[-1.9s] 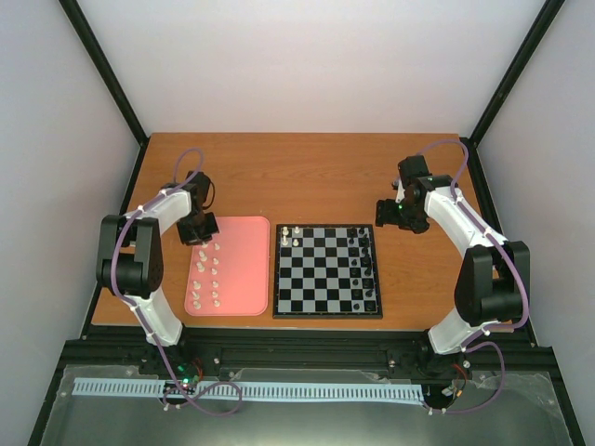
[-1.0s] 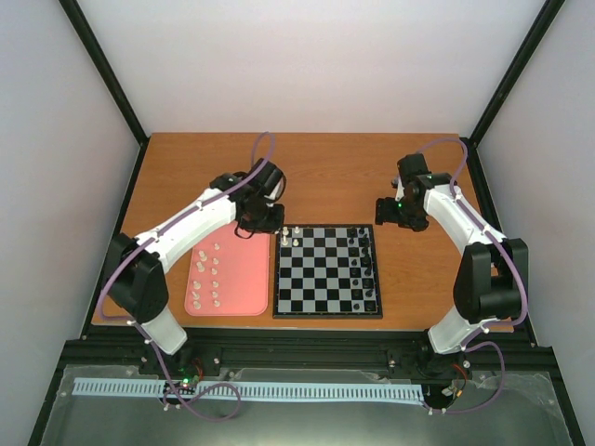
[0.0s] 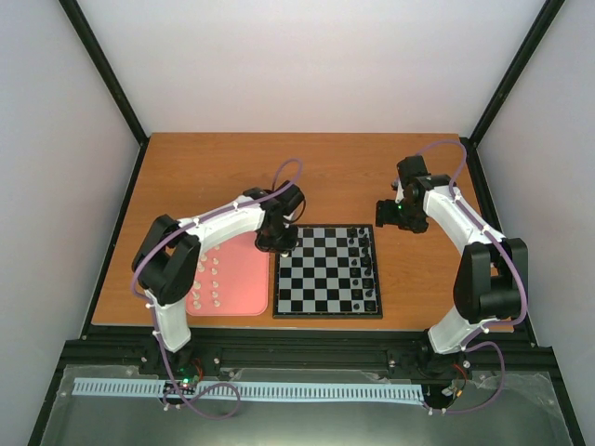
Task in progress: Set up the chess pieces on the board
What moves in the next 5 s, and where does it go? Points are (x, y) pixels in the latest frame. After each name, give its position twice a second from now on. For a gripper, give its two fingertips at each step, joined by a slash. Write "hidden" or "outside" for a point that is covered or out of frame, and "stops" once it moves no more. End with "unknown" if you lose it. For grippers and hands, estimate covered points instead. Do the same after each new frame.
robot's left gripper: (284, 252)/(287, 252) (284, 250)/(286, 250) (285, 251)/(287, 251) (284, 251)/(288, 251) (281, 250)/(289, 250) (256, 231)/(277, 232) (209, 242)/(227, 237) (213, 246)/(225, 243) (217, 247)/(222, 246) (217, 239)/(218, 239) (276, 228)/(278, 228)

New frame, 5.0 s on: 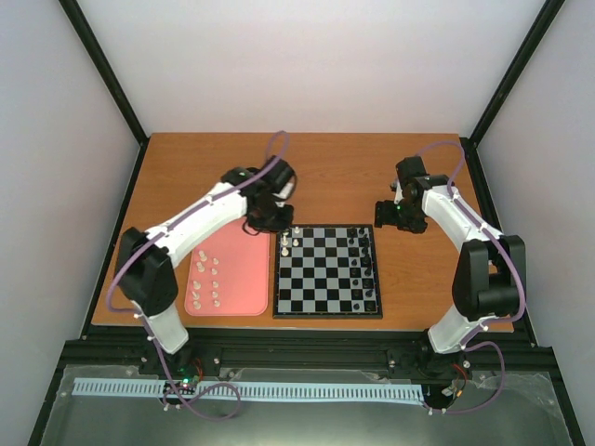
robot's left gripper: (280, 229)/(281, 230) (296, 249)/(298, 250) (293, 259)/(294, 259) (297, 255)/(299, 256) (297, 252)/(298, 253) (295, 252)/(298, 253) (294, 251)/(298, 253) (292, 245)/(299, 247) (238, 227)/(250, 227) (199, 247)/(211, 243) (198, 255)/(209, 251)

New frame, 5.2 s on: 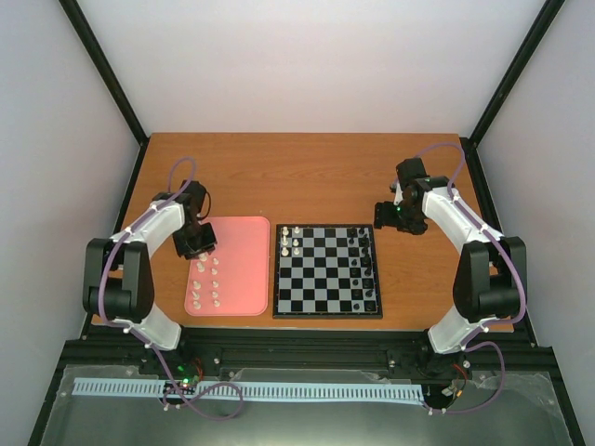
tall white chess piece: (203, 256) (204, 254) (205, 240) (242, 244) (276, 254) (277, 259) (279, 261) (277, 261) (287, 267) hidden hidden
robot's left gripper: (198, 257)/(209, 253) (202, 258)/(207, 255) (204, 242)/(207, 241) (263, 238)/(266, 238) (274, 256)/(278, 257) (280, 258)/(283, 258) (279, 263)/(282, 263) (277, 263)/(280, 262) (285, 269)/(289, 268) (264, 271)/(268, 272) (279, 256)/(282, 258)

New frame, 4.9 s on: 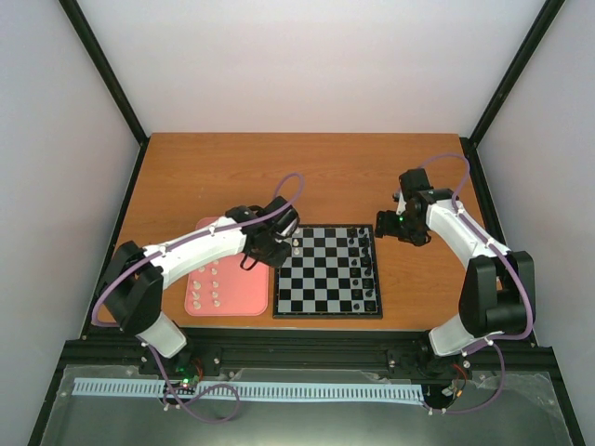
robot's left gripper: (273, 258)/(276, 259) (286, 261)/(289, 262) (280, 265)/(284, 266) (280, 265)/(284, 265) (281, 262)/(286, 263) (283, 263)/(288, 264) (283, 262)/(289, 263) (279, 260)/(290, 262) (274, 248)/(292, 250) (222, 250)/(236, 247) (199, 257)/(211, 252)

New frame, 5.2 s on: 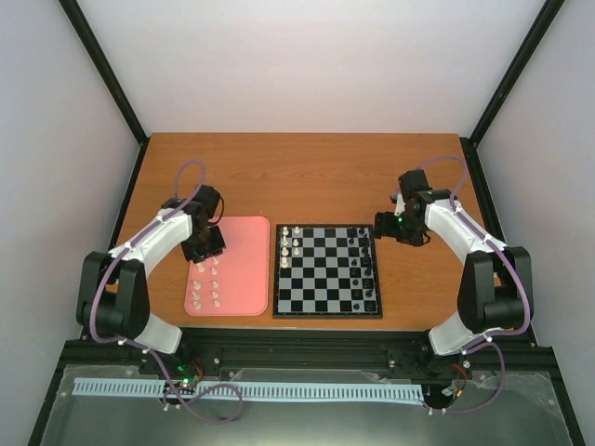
robot's left gripper: (204, 258)/(215, 254) (211, 254)/(220, 251) (212, 258)/(220, 256) (215, 259)/(217, 258) (219, 240)/(221, 239) (292, 238)/(294, 239) (305, 252)/(307, 253) (300, 264)/(301, 265) (300, 261)/(301, 262) stops

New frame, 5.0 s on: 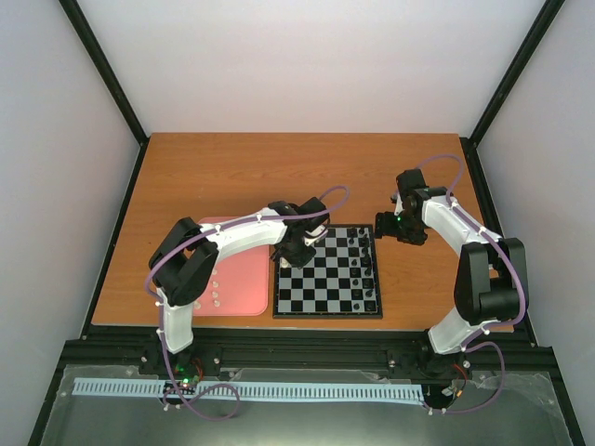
tall white chess piece: hidden hidden hidden hidden (200, 267) (200, 267) hidden (200, 267) (200, 267) (217, 256) (242, 238)
robot's left gripper: (297, 259)/(299, 260) (296, 258)/(299, 260) (298, 258)/(301, 261) (296, 256)/(301, 260) (289, 237)/(302, 247) (220, 251)/(236, 252) (207, 275)/(221, 271) (196, 267)/(211, 261) (195, 268)/(208, 261) (203, 265)/(204, 264) (224, 224)/(227, 223)

